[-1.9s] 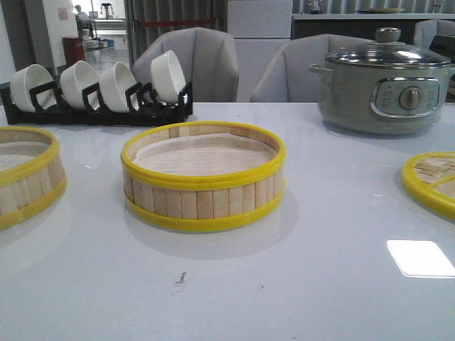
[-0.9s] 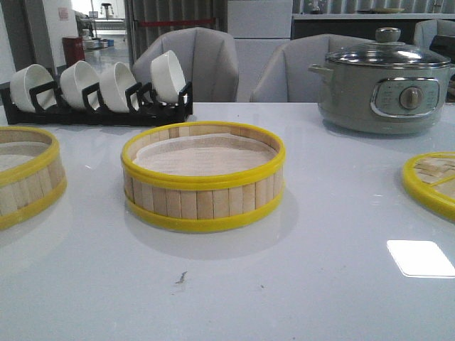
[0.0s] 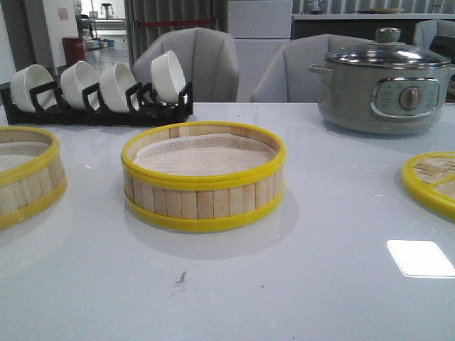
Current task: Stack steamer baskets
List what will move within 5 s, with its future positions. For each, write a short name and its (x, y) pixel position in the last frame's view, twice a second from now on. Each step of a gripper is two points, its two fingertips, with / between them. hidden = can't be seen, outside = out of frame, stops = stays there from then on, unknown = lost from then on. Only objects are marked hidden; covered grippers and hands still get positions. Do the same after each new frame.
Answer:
robot's left gripper: outside outside outside outside outside outside outside outside outside outside (41, 161)/(70, 160)

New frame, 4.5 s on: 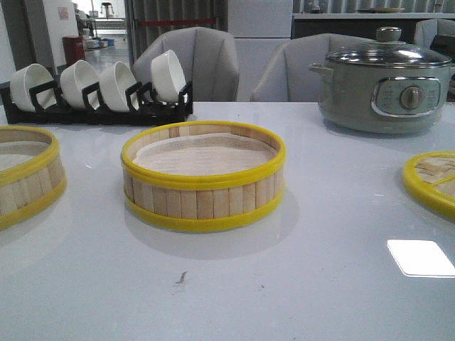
bamboo steamer basket with yellow rims: (21, 176) (21, 176) (23, 177) (28, 162) (79, 102) (171, 118) (195, 134) (197, 134) (199, 134) stops
robot's left gripper: outside (40, 160)/(70, 160) (55, 190)/(82, 190) (68, 174)/(78, 174) (142, 80)/(152, 80) (265, 130)/(275, 131) (272, 141)/(282, 143) (275, 142)/(285, 144) (279, 144)/(289, 145) (278, 139)/(295, 142) (277, 89)/(302, 93)

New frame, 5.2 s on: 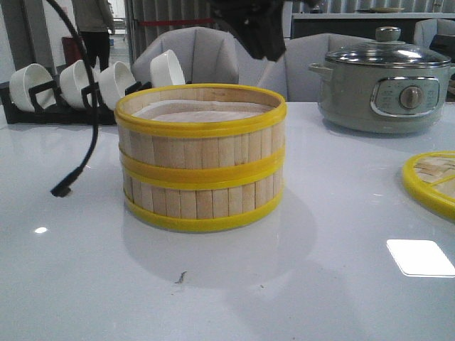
robot's left gripper: (266, 68)/(275, 70) outside outside stops

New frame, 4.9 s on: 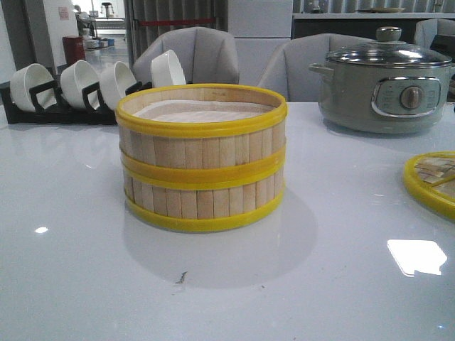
woven steamer lid with yellow rim: (439, 183) (439, 183) (431, 168) (366, 62) (236, 70) (203, 89) (201, 94) (202, 100) stops
robot's right gripper: outside outside outside outside (234, 21)/(252, 20) (222, 46)/(239, 45) (220, 47)/(236, 46) (219, 54)/(236, 53) (211, 27)/(241, 25) outside outside

